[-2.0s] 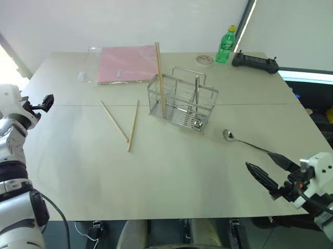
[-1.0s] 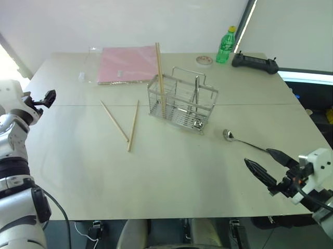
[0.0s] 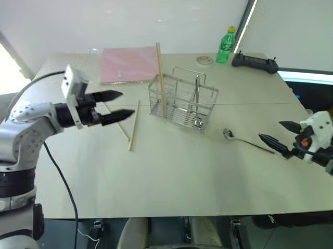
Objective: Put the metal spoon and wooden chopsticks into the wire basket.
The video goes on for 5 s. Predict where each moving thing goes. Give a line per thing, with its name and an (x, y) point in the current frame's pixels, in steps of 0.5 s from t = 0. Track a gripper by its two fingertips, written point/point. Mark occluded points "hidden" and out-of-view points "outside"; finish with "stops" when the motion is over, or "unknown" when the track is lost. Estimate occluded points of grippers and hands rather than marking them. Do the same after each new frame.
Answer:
metal spoon: (247, 142) (245, 141) (242, 140) (239, 128) (233, 100) (223, 57) (215, 72) (208, 88) (200, 100) (206, 100) (208, 101)
left gripper: (123, 94)/(135, 111) (136, 100)/(145, 121) (148, 106)/(156, 130) (153, 104)/(160, 129) (152, 94)/(159, 119) (153, 86)/(160, 110) (147, 80)/(156, 103) (140, 75)/(151, 97) (124, 67)/(139, 85) (100, 80)/(118, 87) (95, 92)/(112, 95)
right gripper: (279, 122)/(259, 134) (260, 125)/(246, 137) (242, 128)/(233, 140) (231, 120)/(227, 127) (226, 89)/(223, 96) (220, 47)/(216, 51) (231, 46)/(221, 55) (242, 45)/(227, 60) (251, 67)/(235, 93) (241, 99)/(225, 120) (237, 112)/(220, 130)

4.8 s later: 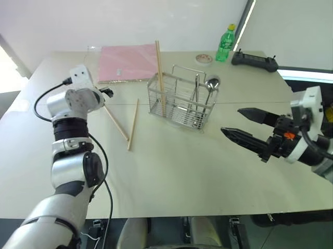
wooden chopstick: (114, 120) (114, 120) (114, 120) (110, 122) (96, 17) (154, 30) (164, 43) (165, 65) (165, 71) stops
left gripper: (94, 88)/(111, 92) (97, 97)/(112, 99) (100, 105)/(113, 106) (102, 108)/(107, 107) outside (152, 0)/(158, 0) (165, 8)/(169, 8) (154, 8)/(173, 6) (119, 62)/(140, 67) (124, 99)/(142, 106) (125, 103)/(137, 107)
right gripper: (237, 110)/(221, 129) (236, 115)/(219, 132) (235, 119)/(218, 136) (238, 116)/(220, 133) (241, 120)/(224, 135) (243, 119)/(224, 133) (249, 116)/(229, 128) (252, 114)/(231, 124) (246, 118)/(226, 131) (234, 131)/(217, 147) (231, 135)/(214, 153)

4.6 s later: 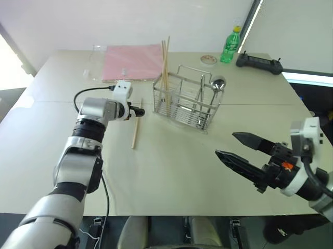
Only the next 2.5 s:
wooden chopstick: (137, 124) (129, 120) (121, 115) (102, 56) (152, 45) (170, 72)
left gripper: (127, 105)/(144, 112) (124, 102)/(136, 106) (121, 99)/(127, 100) (95, 29)/(99, 30) (148, 1)/(153, 1) (172, 1)/(190, 5)
right gripper: (232, 134)/(215, 151) (231, 136)/(214, 154) (229, 138)/(214, 157) (232, 135)/(217, 153) (235, 131)/(219, 149) (241, 127)/(223, 142)

